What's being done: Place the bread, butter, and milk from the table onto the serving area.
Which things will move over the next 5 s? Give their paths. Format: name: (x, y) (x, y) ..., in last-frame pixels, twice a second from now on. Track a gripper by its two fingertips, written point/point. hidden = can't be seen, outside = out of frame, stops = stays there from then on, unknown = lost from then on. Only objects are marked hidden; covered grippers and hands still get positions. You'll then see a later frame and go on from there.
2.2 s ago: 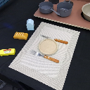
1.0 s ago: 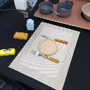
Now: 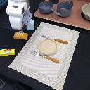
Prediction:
toy bread loaf: (21, 36) (21, 36) (21, 36) (21, 36) (22, 36) (23, 34) (28, 28) (35, 28) (40, 33) (45, 38) (49, 44)
gripper: (22, 29)/(25, 20) (19, 35)/(23, 27) (19, 38)/(22, 30) (19, 40)/(22, 32) (20, 38)/(22, 34) (21, 36)/(24, 31) (26, 29)/(29, 25) (33, 29)/(35, 24) (38, 35)/(41, 30) (44, 39)/(47, 34) (49, 45)/(52, 40)

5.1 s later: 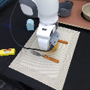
yellow butter box: (7, 52) (7, 52) (7, 52) (7, 52) (7, 52) (7, 52) (7, 52) (7, 52) (7, 52) (7, 52) (11, 52)
gripper: (49, 46)/(52, 41) (50, 48)/(53, 40) (41, 46)/(47, 37) (27, 44)/(35, 35) (13, 44)/(24, 35) (7, 46)/(14, 35) (6, 49)/(9, 38) (6, 53)/(8, 42) (6, 56)/(8, 45) (6, 54)/(7, 48) (9, 55)/(10, 50)

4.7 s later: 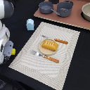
yellow butter box: (7, 52) (13, 52) (19, 48) (26, 52) (32, 57) (37, 62) (39, 64) stops
gripper: (6, 53)/(7, 49) (11, 53)/(12, 49) (18, 50)/(19, 45) (25, 53)/(25, 48) (30, 59)/(31, 54) (34, 63)/(37, 58) (36, 66)/(39, 61) (38, 69)/(44, 59) (41, 59)/(48, 46) (41, 43)/(47, 31) (40, 29)/(45, 18)

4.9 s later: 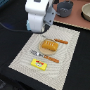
gripper: (41, 31)/(45, 20) (40, 21)/(43, 11) (40, 16)/(42, 7) (37, 15)/(38, 6) (34, 16)/(33, 9) (33, 19)/(33, 11) (32, 20)/(32, 13) (32, 23)/(32, 16) (31, 25)/(32, 17) (31, 25)/(31, 17) (31, 27)/(31, 19)

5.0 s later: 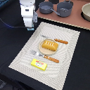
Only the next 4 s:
light blue milk carton: (30, 25) (30, 25) (35, 22) (41, 20) (48, 22) (53, 26) (54, 29) (54, 30) (54, 30)
gripper: (31, 27)/(31, 19) (31, 27)/(31, 20) (34, 25)/(34, 20) (41, 19)/(41, 14) (48, 21)/(48, 16) (53, 27)/(53, 22) (54, 30)/(54, 25) (55, 32)/(58, 25) (56, 23)/(59, 15)

